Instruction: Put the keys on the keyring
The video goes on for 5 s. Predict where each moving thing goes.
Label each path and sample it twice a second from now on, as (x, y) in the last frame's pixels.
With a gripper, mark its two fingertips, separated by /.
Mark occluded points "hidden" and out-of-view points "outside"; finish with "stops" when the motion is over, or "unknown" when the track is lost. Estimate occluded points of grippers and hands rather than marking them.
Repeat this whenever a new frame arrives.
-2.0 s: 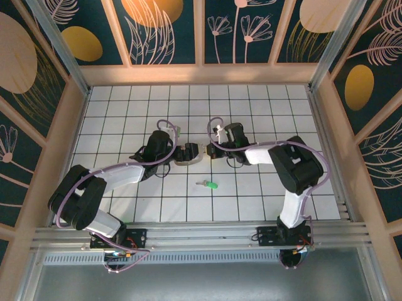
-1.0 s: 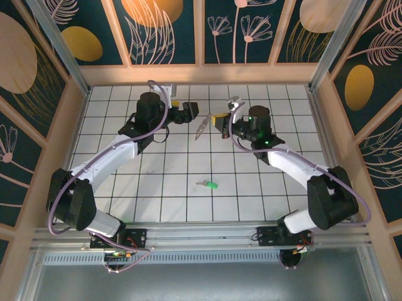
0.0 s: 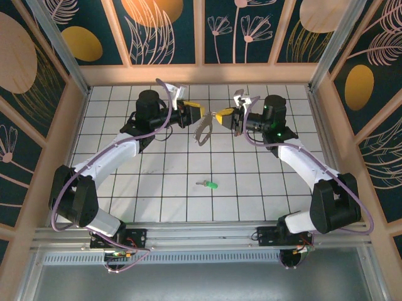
robot's left gripper: (199, 106)/(204, 109) (206, 106)/(209, 108) (210, 105)/(213, 109) (199, 99)/(204, 105) (204, 108)/(208, 114) (206, 111)/(208, 117) (199, 107)/(204, 113) (201, 105)/(204, 111) (206, 109)/(206, 115) (209, 110)/(210, 116) (209, 111)/(211, 116)

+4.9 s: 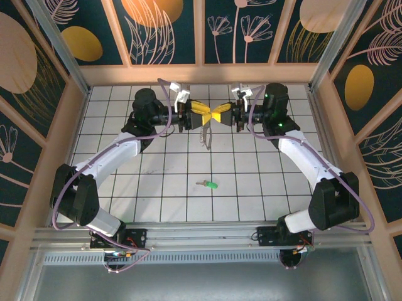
robot's right gripper: (213, 114)/(213, 114) (213, 113)/(213, 113) (212, 115)/(212, 115) (213, 114)/(213, 114) (213, 114)/(213, 114) (213, 114)/(213, 114) (221, 109)/(222, 105) (215, 119)/(218, 112) (221, 122)/(224, 115) (216, 117)/(218, 112) (213, 116)/(214, 113)

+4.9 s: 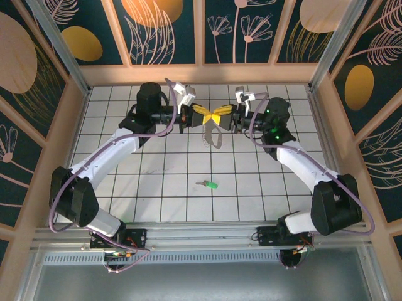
metal keyring plate with rings: (212, 132) (212, 132) (214, 128) (215, 123) (213, 122) (214, 120) (213, 118) (212, 121) (211, 126) (209, 136) (210, 137)
robot's left gripper: (211, 115)/(211, 115) (208, 106)/(212, 114) (200, 97)/(205, 102) (206, 98)/(208, 104) (209, 99)/(210, 105) (210, 101)/(211, 106) (212, 103)/(212, 105) (214, 105)/(214, 105) (211, 106)/(211, 106) (207, 120)/(207, 120) (207, 125)/(207, 125)
robot's right gripper: (213, 116)/(214, 113) (214, 113)/(214, 113) (220, 104)/(220, 104) (220, 102)/(220, 102) (218, 102)/(218, 102) (216, 103)/(216, 103) (215, 104)/(215, 104) (220, 103)/(222, 97) (238, 104)/(245, 100) (234, 113)/(242, 113) (234, 117)/(241, 117)

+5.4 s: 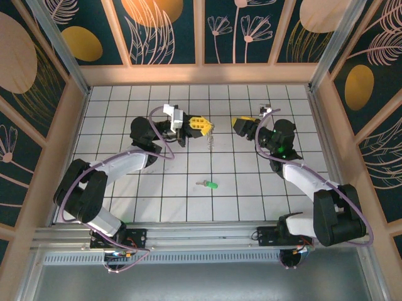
metal keyring plate with rings: (211, 139) (212, 140) (214, 140) (215, 140) (214, 140) (214, 140) (215, 137) (217, 133) (219, 132) (222, 124) (213, 122)
robot's left gripper: (211, 125)/(211, 125) (212, 126)/(212, 126) (216, 121)/(216, 121) (216, 126)/(216, 126) (215, 127)/(215, 127) (216, 128)/(216, 128) (215, 126)/(215, 126) (211, 111)/(213, 116) (203, 104)/(205, 108) (201, 103)/(202, 108) (201, 102)/(201, 107)
robot's right gripper: (234, 119)/(241, 118) (234, 119)/(241, 118) (235, 118)/(241, 117) (232, 122)/(236, 117) (227, 130)/(228, 123) (219, 132)/(219, 125) (217, 127)/(217, 127) (222, 120)/(222, 120) (224, 116)/(224, 116) (227, 108)/(227, 108) (219, 104)/(219, 104)

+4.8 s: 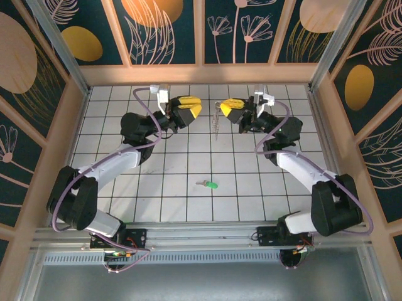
metal keyring plate with rings: (216, 121) (209, 124) (205, 122) (206, 122) (204, 123) (202, 125) (201, 127) (200, 130) (201, 134) (205, 136) (210, 137)
robot's left gripper: (200, 101)/(200, 106) (201, 102)/(200, 108) (202, 104)/(201, 109) (203, 102)/(202, 107) (204, 103)/(204, 105) (204, 104)/(204, 104) (205, 105)/(205, 105) (200, 111)/(200, 111) (199, 118)/(199, 118) (208, 110)/(208, 110) (208, 125)/(208, 125)
robot's right gripper: (223, 104)/(223, 104) (215, 104)/(215, 104) (211, 105)/(211, 105) (208, 105)/(208, 105) (208, 105)/(208, 105) (208, 105)/(208, 105) (225, 108)/(230, 99) (231, 113)/(242, 112) (227, 121)/(237, 121) (222, 123)/(229, 118) (225, 124)/(229, 116)

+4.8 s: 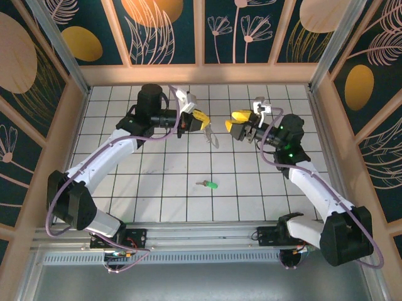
metal keyring plate with rings: (211, 135) (209, 139) (208, 142) (206, 145) (208, 146) (210, 145) (210, 138) (210, 132) (209, 134) (208, 136) (207, 139)
robot's left gripper: (209, 121)/(209, 121) (208, 128)/(208, 128) (208, 129)/(208, 129) (209, 128)/(209, 128) (209, 127)/(209, 127) (210, 128)/(210, 128) (208, 120)/(209, 125) (199, 109)/(202, 115) (202, 115)/(203, 120) stops
robot's right gripper: (227, 122)/(233, 114) (220, 128)/(222, 120) (213, 130)/(214, 124) (212, 129)/(212, 123) (214, 129)/(215, 122) (211, 130)/(212, 126) (213, 124)/(213, 124) (216, 117)/(216, 117) (216, 116)/(216, 116) (212, 119)/(212, 119) (211, 120)/(211, 120)

